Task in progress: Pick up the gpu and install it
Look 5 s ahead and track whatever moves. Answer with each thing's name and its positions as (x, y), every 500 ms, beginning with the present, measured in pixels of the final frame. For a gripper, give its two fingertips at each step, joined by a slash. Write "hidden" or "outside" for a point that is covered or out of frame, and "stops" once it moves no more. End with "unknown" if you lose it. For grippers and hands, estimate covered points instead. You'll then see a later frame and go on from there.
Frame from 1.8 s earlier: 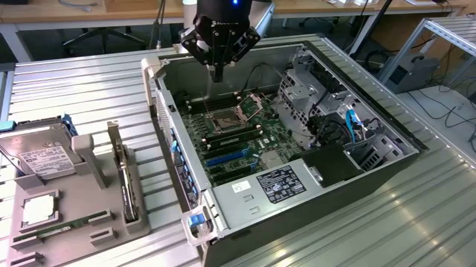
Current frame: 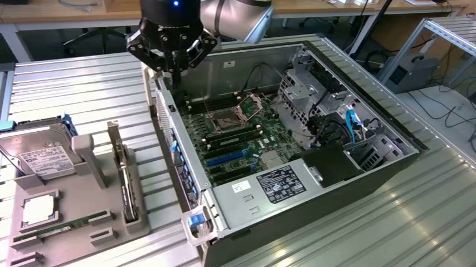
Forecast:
gripper: (176, 84)/(175, 84) (159, 87)/(158, 88) (143, 90)/(143, 90) (127, 93)/(127, 93) (115, 95)/(115, 95) (114, 95)/(114, 95) (107, 97)/(106, 97) (104, 105)/(103, 105) (103, 114)/(102, 114) (102, 119)/(102, 119) (102, 122)/(102, 123)

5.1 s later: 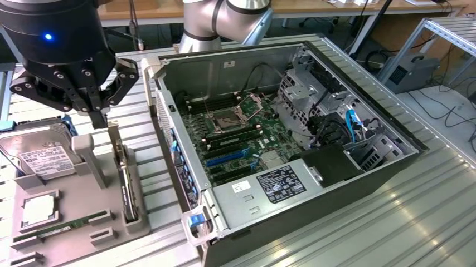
gripper: (103, 123)/(102, 123) (103, 131)/(102, 131) (103, 135)/(102, 135) (103, 135)/(102, 135) (103, 135)/(102, 135) (112, 133)/(93, 136) (114, 136)/(93, 140) (116, 142)/(96, 145) (119, 147)/(99, 151) (120, 151)/(101, 155) (122, 156)/(103, 160)

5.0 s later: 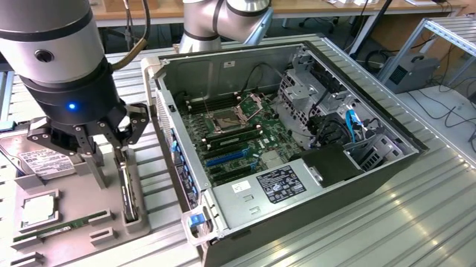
gripper: (122, 156)/(103, 160) (124, 160)/(105, 164) (125, 164)/(107, 168) (126, 168)/(109, 171) (127, 168)/(109, 172) (128, 171)/(111, 175) (129, 173)/(112, 177) (132, 174)/(116, 178) (133, 177)/(117, 181) (134, 179)/(119, 183) (135, 180)/(119, 184)

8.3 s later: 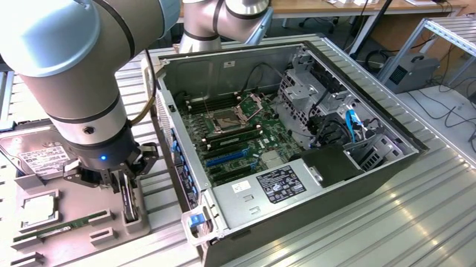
graphics card: (125, 181) (125, 181) (125, 181) (125, 181) (125, 181) (124, 179) (123, 175) (120, 168) (116, 159) (112, 149) (106, 133)
gripper: (135, 182)/(119, 186) (135, 182)/(119, 186) (134, 182)/(121, 186) (132, 183)/(122, 186) (132, 183)/(122, 186) (131, 180)/(121, 182) (129, 176)/(119, 178) (126, 167)/(115, 170) (123, 158)/(111, 161) (117, 143)/(105, 146) (113, 131)/(99, 134)

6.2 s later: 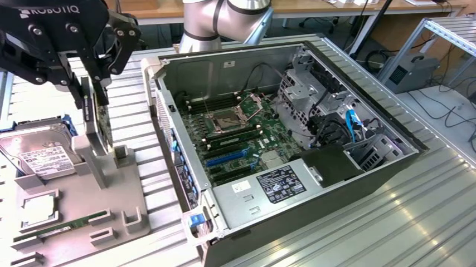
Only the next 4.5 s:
graphics card: (95, 106) (94, 104) (102, 102) (122, 99) (149, 95) (176, 92) (198, 89) (215, 86) (233, 84) (243, 82)
gripper: (102, 100)/(86, 103) (101, 97)/(85, 99) (104, 96)/(88, 99) (132, 92)/(118, 94) (156, 88)/(142, 90) (177, 84)/(164, 86) (201, 80)/(189, 82) (219, 77)/(208, 79) (236, 74)/(225, 76) (254, 71)/(243, 73)

